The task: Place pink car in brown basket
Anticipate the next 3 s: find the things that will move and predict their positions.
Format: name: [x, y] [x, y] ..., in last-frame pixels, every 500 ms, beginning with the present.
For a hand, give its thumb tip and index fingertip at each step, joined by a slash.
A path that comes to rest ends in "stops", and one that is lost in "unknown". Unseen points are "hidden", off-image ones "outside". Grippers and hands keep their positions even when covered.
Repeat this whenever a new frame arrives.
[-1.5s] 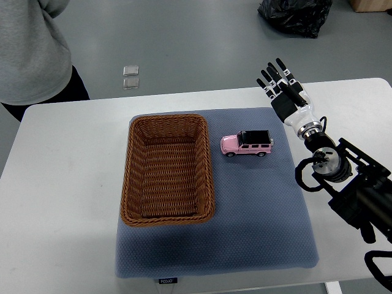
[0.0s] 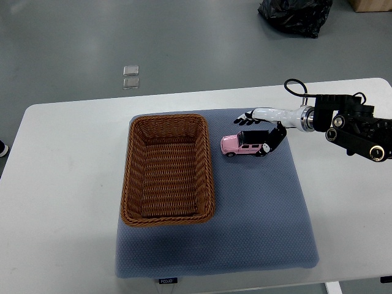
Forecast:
pink toy car: [247, 143] [247, 143] [249, 128] [246, 116] [216, 131] [186, 146] [167, 155]
robot hand: [260, 153]/[235, 122] [260, 154]/[243, 128] [262, 139]/[251, 112] [259, 126]/[252, 98] [231, 140]/[219, 113] [203, 154]/[187, 129] [186, 163]/[167, 138]

